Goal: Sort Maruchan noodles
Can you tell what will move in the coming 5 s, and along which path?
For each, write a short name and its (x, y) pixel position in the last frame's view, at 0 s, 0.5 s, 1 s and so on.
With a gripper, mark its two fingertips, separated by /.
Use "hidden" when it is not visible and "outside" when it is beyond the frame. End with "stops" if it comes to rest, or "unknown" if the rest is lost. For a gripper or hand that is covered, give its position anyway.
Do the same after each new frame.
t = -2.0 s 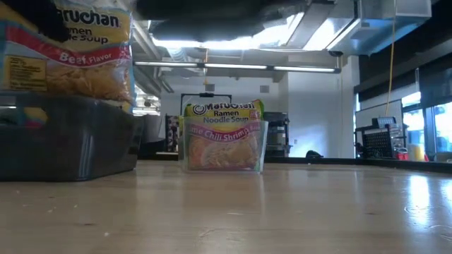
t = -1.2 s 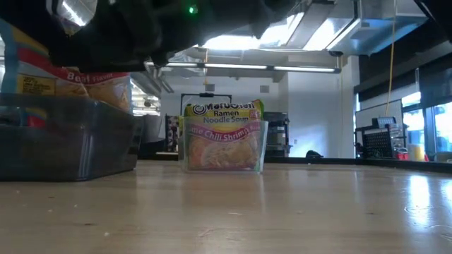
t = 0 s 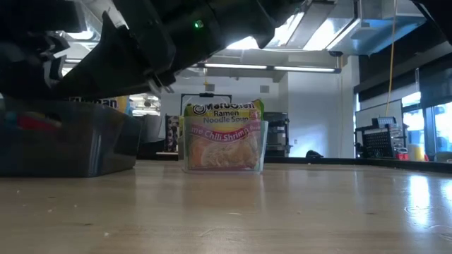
blue beef ramen packet: (66, 126) (70, 127) (78, 128) stops
blue beef ramen packet: hidden hidden hidden hidden hidden hidden hidden (418, 184) (418, 184) (415, 184) (399, 187)
robot's left gripper: (75, 113)/(71, 119) (85, 97)/(82, 104) (88, 98)/(90, 106) (92, 89)/(92, 96) (98, 67)/(98, 68) (93, 57)/(91, 51) (126, 35)/(122, 22) (231, 24)/outside (294, 111)/(312, 94) (291, 123)/(308, 111) (283, 179)/(299, 177)
robot's right gripper: (61, 91)/(86, 96) (100, 89)/(122, 93) (108, 98)/(128, 101) outside/(197, 29) outside outside outside outside/(417, 92) outside outside (421, 152)/(434, 198)

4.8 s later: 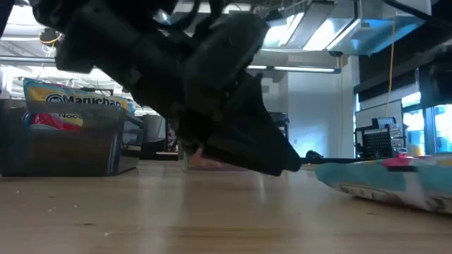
blue beef ramen packet: (405, 184) (390, 192) (390, 192) (400, 186) (411, 179) (401, 107) (364, 38) (324, 14) (287, 12) (170, 20) (86, 68)
robot's left gripper: (285, 167)/(301, 163) (284, 176)/(301, 174) (298, 124)/(317, 97) (320, 195)/(347, 182) (320, 180)/(344, 171) (307, 77)/(323, 54) outside (289, 5)/outside (284, 6)/outside (157, 14)/outside (89, 53)/(86, 51)
robot's right gripper: outside (416, 154)/(424, 206) (419, 157)/(424, 208) (411, 154)/(419, 206) outside (450, 86)/(428, 114) (361, 3)/(341, 30) outside/(293, 19) outside/(278, 18) outside/(297, 21) outside/(298, 33)

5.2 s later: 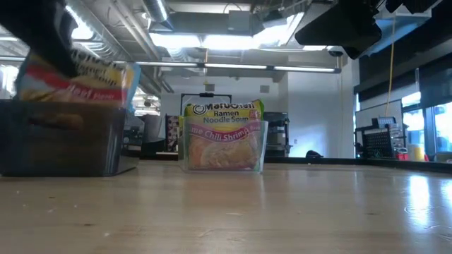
blue beef ramen packet: (76, 96) (72, 104) (69, 112) (66, 118) stops
robot's left gripper: (82, 76)/(78, 76) (73, 113)/(68, 113) (69, 113)/(61, 114) (96, 47)/(86, 40) (141, 39)/(133, 25) (136, 32)/(128, 20) (133, 40)/(124, 27) (121, 56)/(113, 45) (118, 62)/(114, 53) stops
robot's right gripper: outside/(300, 37) outside/(300, 37) outside/(300, 37) outside/(304, 25) (295, 39)/(287, 56) (307, 31)/(304, 34) (334, 60)/(334, 60) (348, 69)/(348, 69) (353, 71)/(353, 72) stops

